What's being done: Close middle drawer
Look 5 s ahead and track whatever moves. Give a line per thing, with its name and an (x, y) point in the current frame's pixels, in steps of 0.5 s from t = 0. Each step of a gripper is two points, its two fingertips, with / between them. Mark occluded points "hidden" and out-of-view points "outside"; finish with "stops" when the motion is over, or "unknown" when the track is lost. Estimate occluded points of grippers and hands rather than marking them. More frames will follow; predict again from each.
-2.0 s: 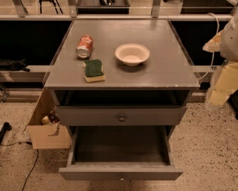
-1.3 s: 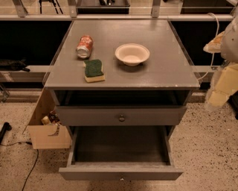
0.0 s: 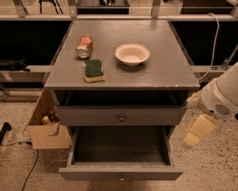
robot gripper with yellow fingers: (186, 147)/(187, 101) (179, 160)/(194, 120) (173, 170)/(192, 133) (167, 179)/(186, 143) (162, 188)/(180, 152) (161, 189)/(180, 154) (158, 186)/(180, 155) (149, 184)/(177, 157) (145, 187)/(171, 159) (141, 190)/(166, 161) (135, 190)/(159, 161)

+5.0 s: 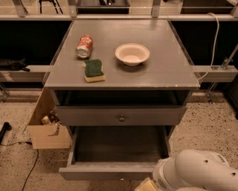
robot gripper with yellow fingers: (135, 190)/(159, 161) (132, 190)/(156, 162) (122, 190)/(144, 163) (125, 190)/(148, 165) (134, 190)/(157, 167) (131, 190)/(156, 167) (122, 184)/(149, 158) (119, 189)/(145, 163) (118, 190)/(146, 166) (124, 190)/(151, 171) (126, 190)/(153, 173)

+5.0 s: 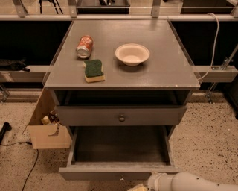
robot gripper with yellow fingers: (126, 190)/(153, 173) (122, 190)/(150, 172) (120, 190)/(149, 172) (126, 186)/(142, 175) (129, 186)/(140, 177) (131, 186)/(140, 179) (135, 184)/(137, 182) (133, 182)/(135, 180) stops

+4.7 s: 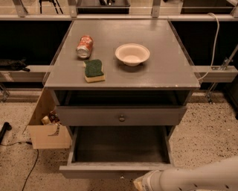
gray middle drawer: (121, 151) (121, 151) (121, 151) (121, 151) (121, 149) (121, 145) (121, 142) (121, 139) stops
robot gripper with yellow fingers: (133, 182)/(135, 180) (131, 181)/(134, 180) (131, 181)/(133, 179) (130, 179)/(132, 177) (126, 179)/(134, 172) (119, 181)/(136, 166) (118, 180)/(136, 165) (121, 176)/(133, 166) (124, 166)/(130, 162) (126, 155)/(129, 153) (127, 150)/(129, 149)

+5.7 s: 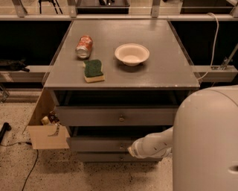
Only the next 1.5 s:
robot gripper with yellow fingers: (128, 149)/(129, 148) (123, 153)/(131, 146) (119, 156)/(133, 145) (116, 159)/(134, 144)

